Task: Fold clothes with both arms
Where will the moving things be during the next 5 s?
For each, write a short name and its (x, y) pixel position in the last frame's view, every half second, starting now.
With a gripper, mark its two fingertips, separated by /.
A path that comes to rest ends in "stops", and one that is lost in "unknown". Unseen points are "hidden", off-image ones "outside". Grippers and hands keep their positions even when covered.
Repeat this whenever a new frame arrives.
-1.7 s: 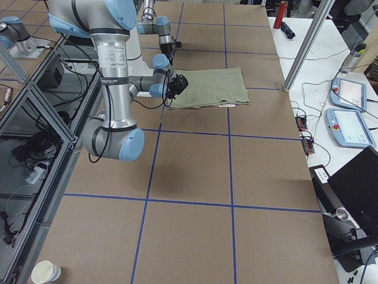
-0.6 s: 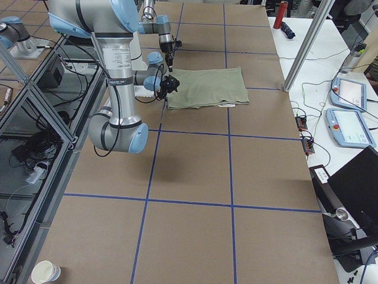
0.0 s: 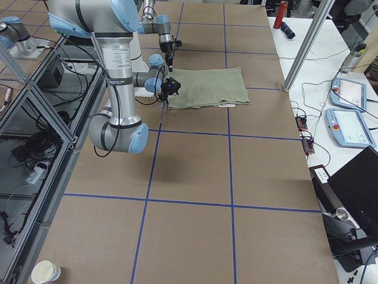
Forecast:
olive green garment: (209, 88) (207, 86) (206, 85) (205, 83) (199, 84) (194, 85) (195, 85) stops
robot's left gripper: (171, 73)/(171, 73) (171, 73)/(171, 73) (171, 72)/(171, 72) (168, 58)/(168, 58) (170, 41)/(170, 41) (194, 56)/(194, 56) (206, 60)/(206, 61) (208, 65)/(208, 65) (211, 60)/(211, 62) (216, 50)/(214, 54) (216, 49)/(215, 53)
robot's right gripper: (177, 95)/(168, 103) (177, 95)/(169, 103) (175, 96)/(174, 96) (173, 78)/(173, 79) (171, 66)/(170, 67) (188, 77)/(187, 78) (201, 83)/(200, 84) (208, 89)/(207, 90) (213, 83)/(209, 89) (198, 72)/(195, 82) (197, 82)/(196, 90)

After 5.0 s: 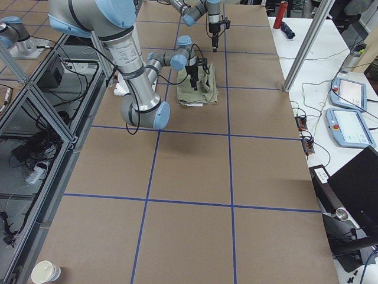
robot's left gripper: (216, 49)/(215, 53) (216, 49)/(215, 53) (216, 48)/(215, 51) (222, 40)/(220, 45) (232, 18)/(227, 25) outside/(224, 5) outside outside stops
robot's right gripper: (197, 82)/(196, 90) (224, 94)/(223, 101) (245, 99)/(247, 107) (253, 100)/(256, 111) (261, 131)/(271, 144) (242, 170)/(250, 189) (214, 178)/(217, 199) (206, 178)/(208, 198) stops

